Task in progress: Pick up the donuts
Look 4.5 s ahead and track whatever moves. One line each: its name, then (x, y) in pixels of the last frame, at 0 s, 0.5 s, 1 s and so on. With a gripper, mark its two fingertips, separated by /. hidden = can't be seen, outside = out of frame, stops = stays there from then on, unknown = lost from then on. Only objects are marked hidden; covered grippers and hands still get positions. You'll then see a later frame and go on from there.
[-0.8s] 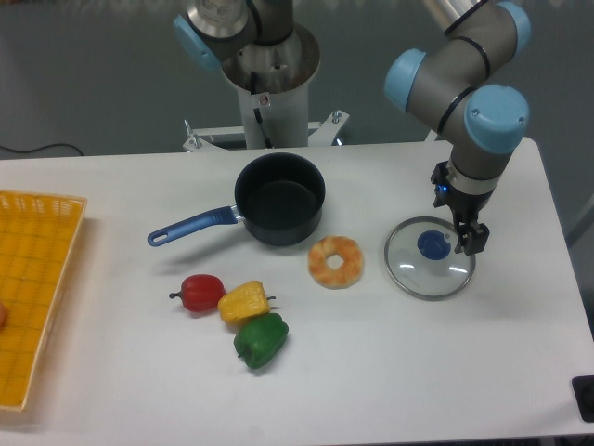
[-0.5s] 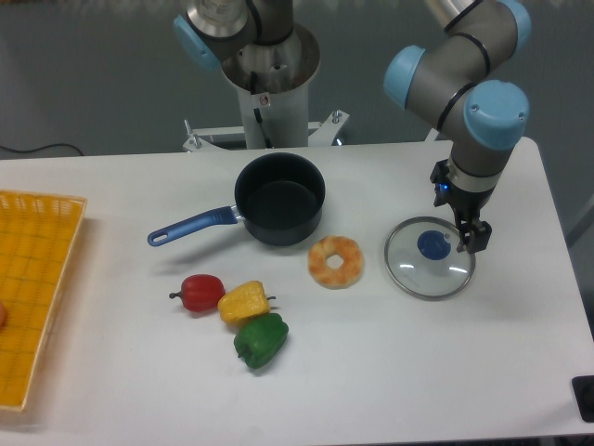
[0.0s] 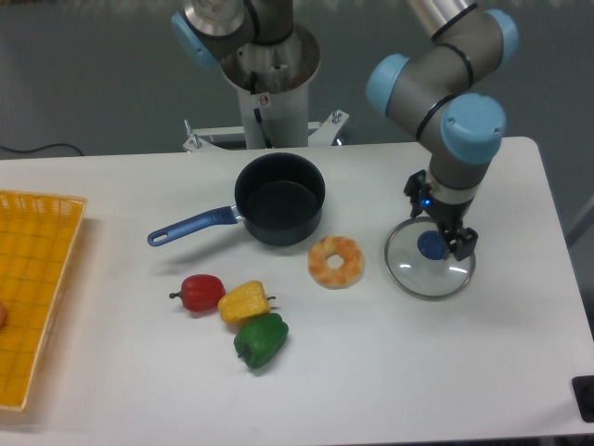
gripper: (448, 254)/(417, 216) (418, 271)/(384, 236) (397, 283)/(358, 254) (386, 283)/(346, 260) (376, 277)/(337, 254) (365, 275)/(338, 259) (362, 274)/(342, 262) (362, 274)/(345, 264) (367, 275)/(351, 266) (370, 274)/(355, 265)

